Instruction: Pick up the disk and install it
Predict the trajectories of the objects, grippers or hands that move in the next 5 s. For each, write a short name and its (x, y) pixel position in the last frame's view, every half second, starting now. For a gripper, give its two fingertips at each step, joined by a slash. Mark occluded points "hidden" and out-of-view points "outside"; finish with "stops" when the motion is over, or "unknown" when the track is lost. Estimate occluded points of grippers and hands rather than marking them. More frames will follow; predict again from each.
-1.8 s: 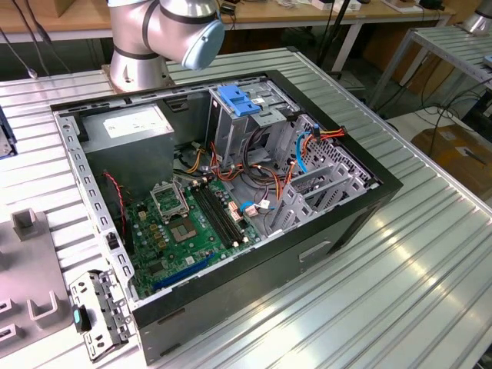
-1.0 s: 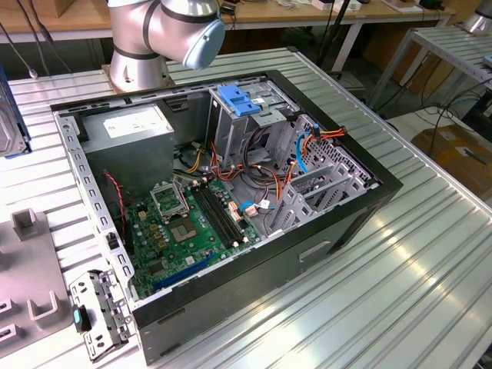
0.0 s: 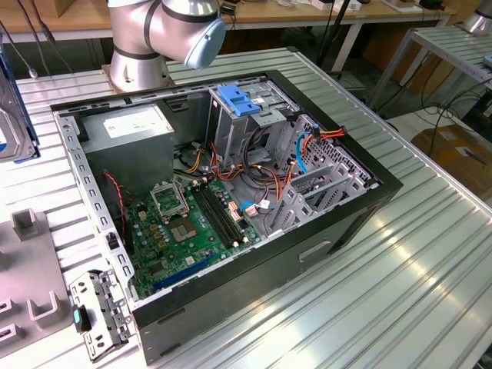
hard disk in blue caddy: (13, 110) (18, 102) (23, 95) (28, 94) (34, 93) (40, 91) (48, 90) (57, 89) (65, 88) (75, 88) (87, 93)
gripper: outside outside outside outside outside outside outside (5, 67)/(9, 83) (17, 66)/(21, 81) (29, 64)/(33, 79) (37, 69)/(41, 84)

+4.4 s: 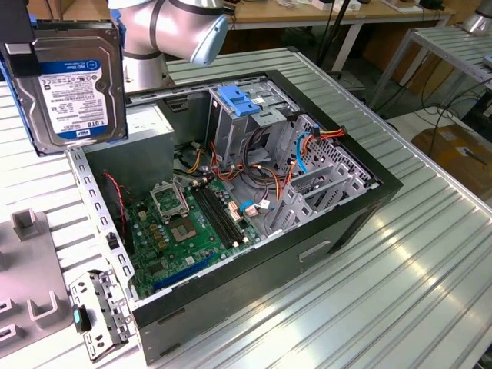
hard disk in blue caddy: (72, 87) (84, 92) (103, 94) (126, 92) (145, 91) (157, 90) (165, 90) (171, 91) (177, 91) (182, 91) (194, 91)
gripper: (27, 65)/(31, 79) (33, 65)/(38, 80) (76, 71)/(82, 85) (96, 69)/(103, 83) (113, 67)/(121, 81) (126, 66)/(134, 80) (131, 68)/(139, 81) (134, 70)/(142, 83) (139, 71)/(147, 84) (150, 71)/(159, 83) (164, 70)/(173, 83)

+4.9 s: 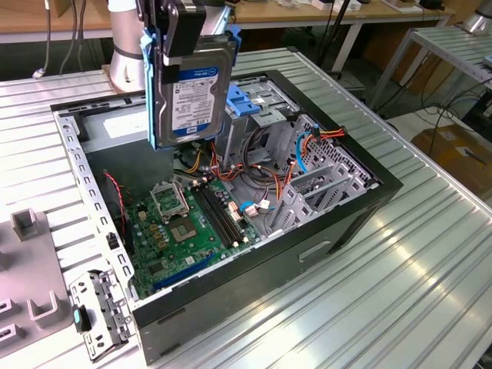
hard disk in blue caddy: (192, 91) (202, 90) (207, 90) (209, 91) (211, 93) (213, 96) (215, 98) (218, 101) (220, 104) (222, 106) (224, 108)
gripper: (161, 70)/(170, 83) (172, 70)/(181, 83) (181, 71)/(191, 83) (182, 71)/(191, 83) (182, 71)/(191, 83) (182, 72)/(192, 84) (186, 76)/(195, 88) (190, 81)/(200, 94) (192, 84)/(202, 96) (194, 86)/(204, 99) (196, 88)/(206, 101)

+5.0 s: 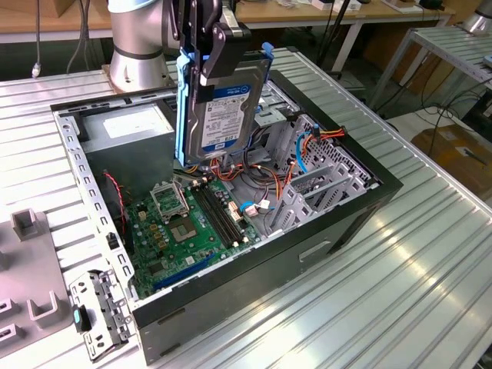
hard disk in blue caddy: (224, 108) (224, 109) (224, 109) (225, 110) (228, 113) (230, 115) (231, 113) (231, 110) (235, 113) (240, 116) (247, 116)
gripper: (196, 88)/(206, 101) (196, 88)/(206, 101) (196, 88)/(206, 102) (196, 89)/(206, 102) (198, 90)/(208, 104) (202, 96)/(213, 109) (203, 94)/(213, 108) (203, 90)/(214, 103) (206, 93)/(218, 107) (212, 97)/(224, 111) (220, 96)/(232, 110)

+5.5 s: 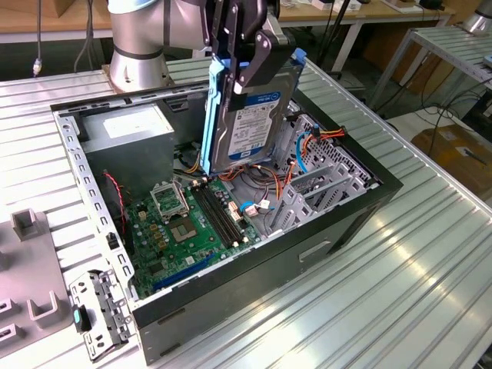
hard disk in blue caddy: (252, 115) (257, 116) (266, 119) (278, 122) (291, 125) (297, 124) (303, 123) (309, 121) (320, 127) (330, 126) (339, 126)
gripper: (225, 94)/(237, 108) (231, 93)/(242, 107) (238, 100)/(250, 114) (250, 107)/(263, 122) (267, 106)/(280, 120) (282, 103)/(295, 117) (287, 102)/(301, 116) (288, 103)/(301, 116) (299, 110)/(313, 124) (312, 108)/(327, 121) (324, 109)/(338, 121)

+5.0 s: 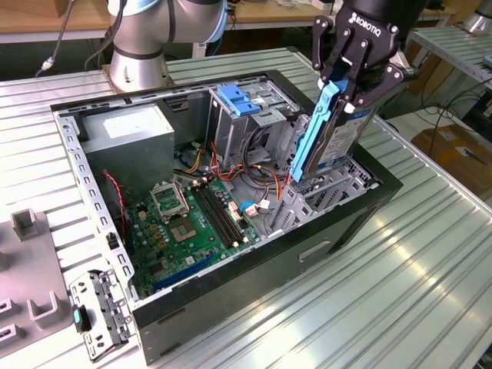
hard disk in blue caddy: (339, 126) (339, 129) (338, 131) (338, 133) (337, 135) (337, 137) (336, 139) (335, 141) stops
gripper: (324, 109)/(338, 121) (325, 112)/(339, 125) (325, 114)/(339, 127) (324, 116)/(338, 128) (324, 118)/(339, 130) (325, 120)/(339, 132) (324, 121)/(339, 134) (323, 125)/(337, 137) stops

